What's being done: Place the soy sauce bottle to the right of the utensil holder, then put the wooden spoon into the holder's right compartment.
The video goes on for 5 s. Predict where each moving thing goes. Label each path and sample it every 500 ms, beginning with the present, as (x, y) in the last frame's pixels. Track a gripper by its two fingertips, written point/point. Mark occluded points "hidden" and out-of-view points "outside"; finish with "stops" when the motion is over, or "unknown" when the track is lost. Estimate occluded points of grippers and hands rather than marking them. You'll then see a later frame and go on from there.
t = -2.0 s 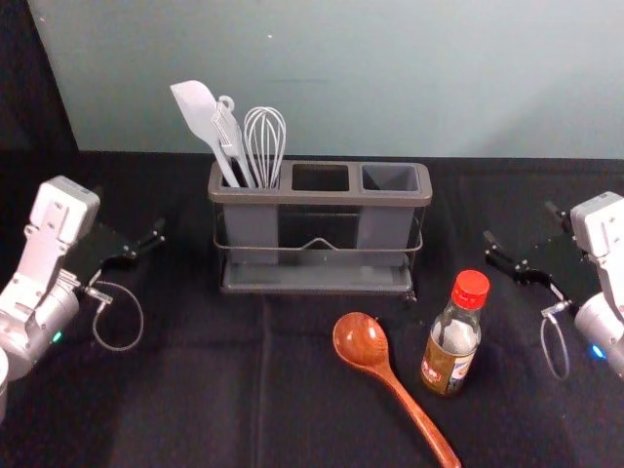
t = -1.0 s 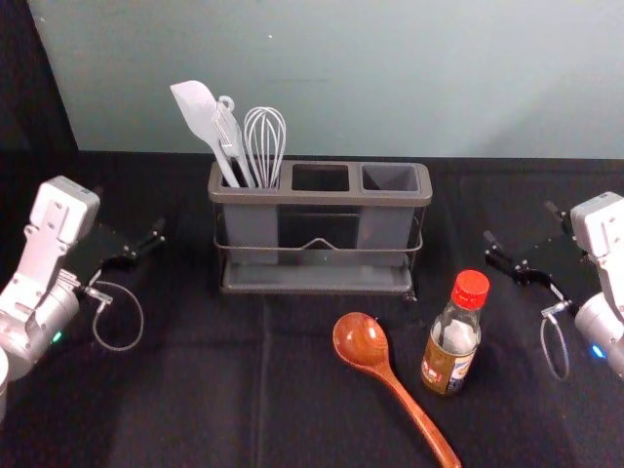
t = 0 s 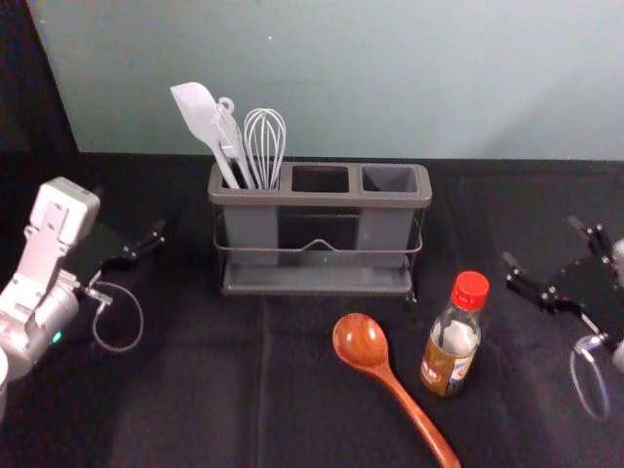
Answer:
soy sauce bottle with red cap: (454, 335) (454, 335) (454, 335) (454, 335) (454, 335) (462, 328) (475, 317) (490, 303) (491, 264) (469, 235) (461, 231)
robot's right gripper: (507, 259)/(567, 224) (543, 254)/(607, 220) (468, 258)/(523, 218) (429, 295)/(481, 254) (426, 295)/(478, 256) (435, 285)/(466, 262) (444, 277)/(465, 261) (477, 252)/(499, 237) (482, 213)/(503, 201) (459, 186)/(481, 176) (452, 174)/(474, 165)

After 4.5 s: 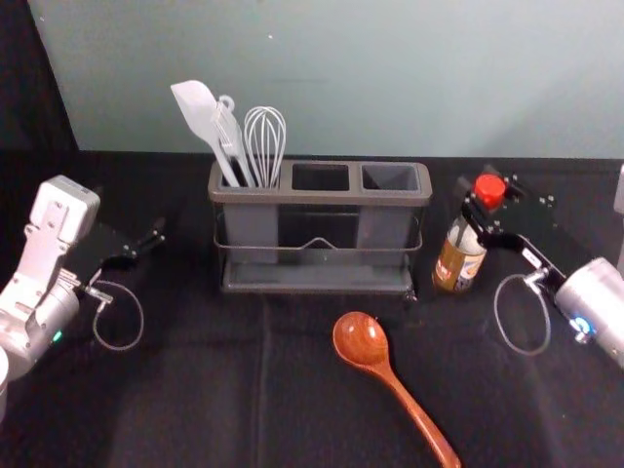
soy sauce bottle with red cap: (469, 235) (461, 231) (452, 227) (446, 227) stops
robot's right gripper: (459, 186)/(481, 176) (452, 174)/(474, 165) (447, 176)/(468, 168) (440, 163)/(486, 146) (441, 148)/(499, 123) (392, 215)/(446, 176) (344, 299)/(391, 252) (341, 305)/(388, 259) (341, 307)/(387, 261) (346, 360)/(391, 318) (356, 356)/(407, 321)

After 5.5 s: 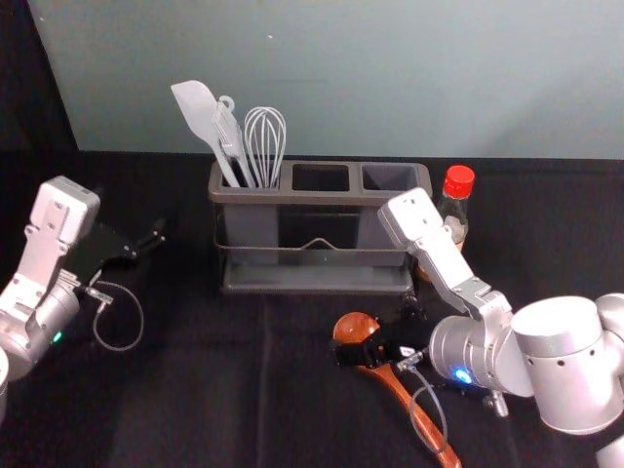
wooden spoon: (393, 383) (393, 383) (393, 383) (393, 383) (393, 383) (400, 372) (411, 356) (424, 300) (448, 254) (447, 254) (444, 228)
robot's right gripper: (335, 351)/(384, 319) (330, 350)/(379, 317) (328, 354)/(377, 320) (330, 357)/(379, 324) (330, 358)/(378, 324) (338, 347)/(380, 320) (345, 323)/(387, 291) (360, 264)/(408, 225) (398, 211)/(459, 174) (396, 211)/(458, 175) (395, 201)/(457, 164)

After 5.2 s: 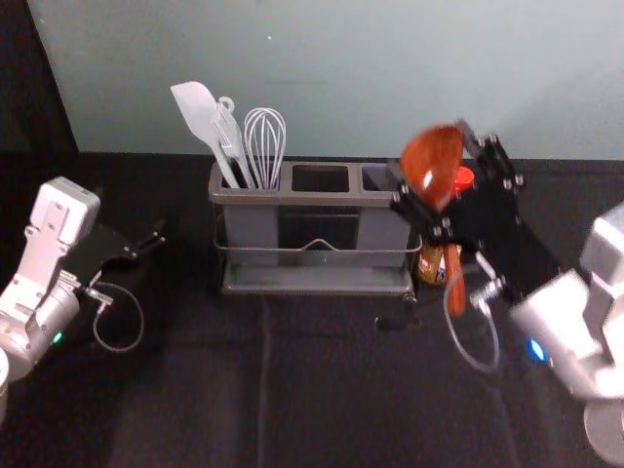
wooden spoon: (442, 211) (420, 112) (403, 104) (385, 96) (380, 115) (384, 146) (381, 166) (374, 180) stops
robot's right gripper: (391, 169)/(452, 131) (367, 71)/(426, 30) (343, 37)/outside (334, 43)/(388, 3) (333, 76)/(386, 39) (339, 103)/(390, 69) (344, 123)/(394, 91) (350, 98)/(415, 60) (444, 46)/(523, 14) (524, 87)/(604, 64) (523, 165)/(591, 141)

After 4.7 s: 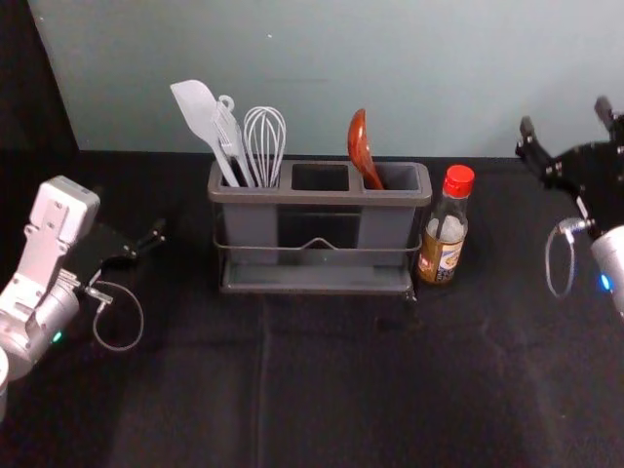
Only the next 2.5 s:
robot's right gripper: (524, 127)/(596, 106) (519, 180)/(584, 154) (510, 194)/(572, 164) stops

